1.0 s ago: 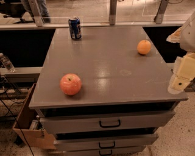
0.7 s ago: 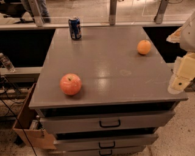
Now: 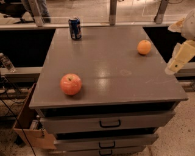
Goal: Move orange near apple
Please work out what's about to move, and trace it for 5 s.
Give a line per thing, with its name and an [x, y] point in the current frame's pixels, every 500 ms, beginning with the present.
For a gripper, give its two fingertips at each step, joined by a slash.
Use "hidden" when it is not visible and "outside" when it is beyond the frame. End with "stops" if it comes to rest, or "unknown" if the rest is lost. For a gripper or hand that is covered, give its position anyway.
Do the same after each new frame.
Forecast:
orange: [144, 47] [144, 47] [144, 47] [144, 47] [144, 47] [144, 47] [144, 47] [143, 46] [143, 46] [142, 41] [143, 36]
robot gripper: [168, 72]/[169, 28] [158, 63]/[163, 25] [149, 54]/[157, 22] [142, 48]/[153, 21] [140, 47]/[154, 23] [140, 49]/[153, 28] [140, 53]/[153, 32] [140, 53]/[148, 37] [139, 52]/[143, 41] [139, 48]/[143, 35] [140, 44]/[144, 30]

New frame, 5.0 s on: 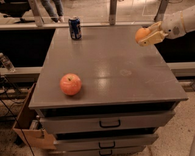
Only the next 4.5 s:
orange: [143, 36] [135, 41] [122, 51] [111, 63] [103, 70] [99, 75] [95, 77] [90, 78] [89, 82] [89, 81]
robot gripper: [140, 44]/[144, 30] [132, 49]/[136, 36] [119, 59]/[123, 45] [109, 72]/[112, 57] [102, 80]/[104, 63] [98, 84]/[99, 67] [94, 87]/[95, 69] [90, 88]/[90, 70] [92, 94]/[86, 68] [96, 97]/[89, 61]

